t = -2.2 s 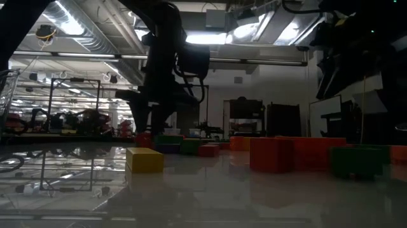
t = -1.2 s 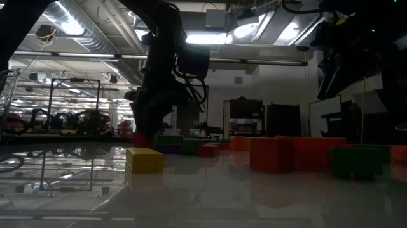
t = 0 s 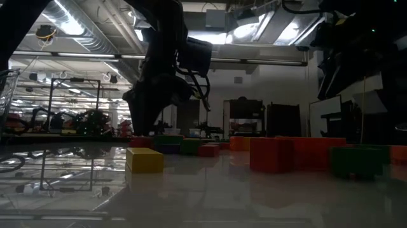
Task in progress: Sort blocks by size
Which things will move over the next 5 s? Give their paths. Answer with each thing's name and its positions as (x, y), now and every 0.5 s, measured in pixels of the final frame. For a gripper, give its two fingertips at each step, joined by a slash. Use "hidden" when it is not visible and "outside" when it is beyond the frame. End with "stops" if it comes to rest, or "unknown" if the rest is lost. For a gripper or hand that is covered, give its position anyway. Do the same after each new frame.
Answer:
red rectangular block: (142, 143) (142, 143) (140, 143) (126, 127) (80, 51) hidden hidden hidden hidden hidden hidden
robot's left gripper: (137, 135)/(143, 135) (137, 136)/(146, 137) (131, 149)/(137, 151) (109, 128)/(112, 126) (62, 54)/(65, 44) outside outside (101, 53)/(95, 39) (168, 69)/(171, 63) (173, 86)/(179, 83) (168, 132)/(175, 135)
robot's right gripper: (327, 95)/(320, 96) (327, 95)/(320, 96) (326, 94)/(321, 97) (322, 116)/(314, 115) (329, 139)/(318, 135) (334, 155)/(321, 150) (332, 150)/(325, 149) (330, 78)/(323, 82) outside outside outside

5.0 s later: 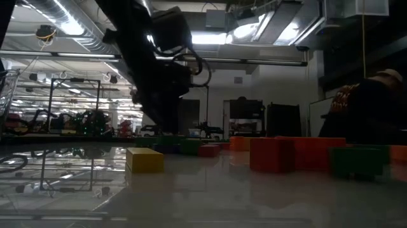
green block: (170, 142) (177, 143) (180, 144) (178, 143) (177, 143) (139, 48) hidden hidden hidden hidden hidden
robot's left gripper: (168, 132)/(175, 135) (176, 131)/(184, 133) (182, 127)/(189, 128) (180, 141)/(186, 144) (181, 140)/(182, 141) (148, 51)/(148, 47) outside outside outside outside outside
robot's right gripper: outside outside outside outside outside (332, 53)/(328, 57) (307, 83)/(309, 86) (320, 110)/(326, 112) (316, 129)/(323, 132) (318, 144)/(325, 145) (321, 159)/(326, 158)

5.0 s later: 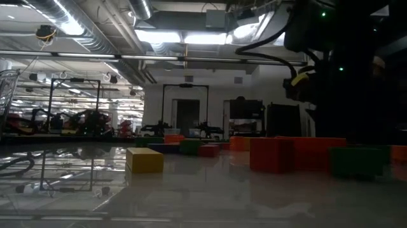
long red block: hidden (251, 88) (207, 25) (201, 11) (198, 6) (198, 6) (198, 6) hidden hidden hidden hidden
robot's left gripper: outside outside (119, 14)/(115, 0) outside (183, 9)/outside (192, 23)/(193, 10) (196, 14)/(198, 4) (186, 10)/(185, 6) outside outside outside
robot's right gripper: (321, 159)/(326, 158) (249, 93)/(252, 98) (201, 29)/(202, 36) (196, 15)/(195, 22) (193, 9)/(192, 16) (193, 9)/(192, 16) (193, 9)/(192, 16) (193, 10)/(194, 26) (246, 71)/(253, 87) (250, 77)/(258, 93) (268, 128)/(276, 137)

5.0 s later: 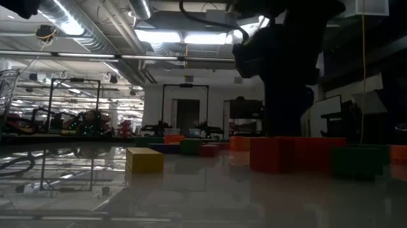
red studded block: hidden hidden (261, 139) (207, 88) (181, 64) (180, 63) (179, 60) (178, 60) (175, 56) (99, 36) (6, 18)
robot's left gripper: outside outside outside (100, 19)/(103, 1) (134, 37)/(140, 24) (144, 51)/(150, 40) (161, 55)/(173, 32) (164, 64)/(177, 45) (167, 55)/(170, 49) (134, 39)/(135, 31) outside
robot's right gripper: (268, 128)/(276, 137) (264, 144)/(274, 148) (262, 150)/(266, 152) (169, 66)/(174, 74) (162, 53)/(167, 55) (162, 51)/(167, 53) (159, 48)/(165, 50) (159, 48)/(165, 49) (157, 46)/(164, 49) (159, 48)/(168, 52) (180, 68)/(183, 74)

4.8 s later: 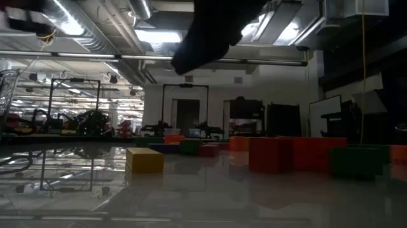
small red block: (209, 151) (209, 151) (213, 151) (218, 151) stops
robot's left gripper: outside outside outside outside (28, 40)/(10, 15) (109, 47)/(105, 37) (152, 88)/(152, 88) (167, 116)/(172, 120) (167, 118)/(174, 119) (164, 132)/(171, 134) (159, 152)/(163, 155)
robot's right gripper: (173, 61)/(177, 68) (181, 96)/(185, 98) (189, 132)/(194, 130) (192, 149)/(196, 146) (187, 124)/(189, 126) outside/(229, 21) outside outside outside outside outside

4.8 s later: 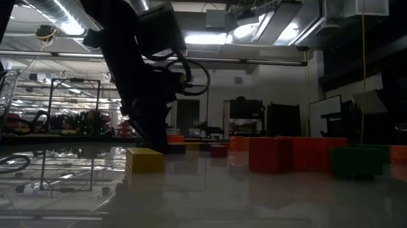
flat dark blue block: (163, 148) (160, 149) (123, 54) hidden hidden hidden hidden hidden hidden hidden hidden
large red cube block: (271, 155) (271, 155) (271, 155) (270, 155) (270, 155) (270, 155) (270, 155) (270, 155) (279, 144) (296, 126) (351, 169)
robot's left gripper: (159, 149)/(165, 152) (155, 149)/(156, 150) (122, 63)/(121, 54) outside outside outside outside outside outside (47, 32)/(37, 15) (139, 75)/(118, 73)
robot's right gripper: outside outside (324, 39)/(271, 47) (293, 125)/(248, 121) (293, 138)/(250, 134) (299, 154)/(252, 149) (300, 155)/(253, 150) (300, 155)/(253, 150) (286, 154)/(261, 151) (305, 60)/(279, 71) outside

